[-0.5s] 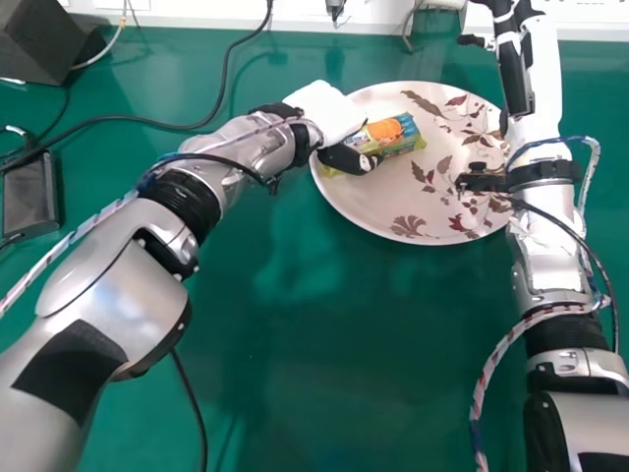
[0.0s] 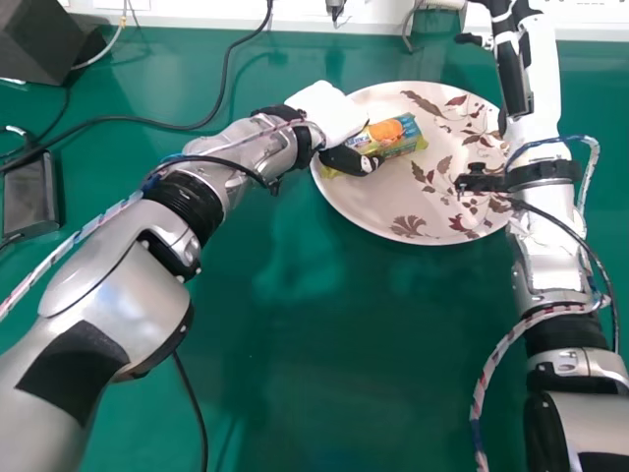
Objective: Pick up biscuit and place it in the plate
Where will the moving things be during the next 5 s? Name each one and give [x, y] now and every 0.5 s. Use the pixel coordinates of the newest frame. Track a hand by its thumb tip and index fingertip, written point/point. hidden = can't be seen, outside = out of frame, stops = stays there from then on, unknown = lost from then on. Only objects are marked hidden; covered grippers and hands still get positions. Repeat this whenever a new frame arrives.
left robot hand: [380, 160]/[366, 128] [380, 168]/[365, 127] [380, 176]/[364, 126] [382, 177]/[365, 120] [392, 155]/[376, 98] [401, 134]/[386, 78] [401, 104]/[386, 50] [389, 92]/[380, 33] [368, 73]/[367, 16] [300, 42]/[321, 10] [233, 12]/[276, 5]
right robot hand: [488, 0]/[469, 0] [477, 2]/[466, 0] [466, 4]/[464, 0] [456, 6]/[461, 0] [453, 11]/[454, 1] [449, 15]/[445, 2] [446, 18]/[443, 3] [445, 20]/[441, 3] [445, 20]/[440, 3] [448, 20]/[446, 2] [452, 20]/[451, 0]

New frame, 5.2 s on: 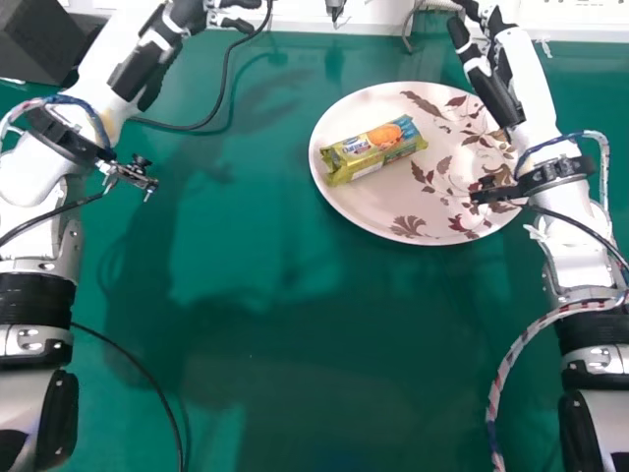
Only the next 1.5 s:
left robot hand: [206, 0]/[258, 3] [160, 0]/[217, 2] [114, 0]/[177, 1] [86, 0]/[153, 0]
right robot hand: [453, 20]/[453, 0] [468, 16]/[469, 0] [483, 13]/[486, 0] [492, 11]/[495, 0]

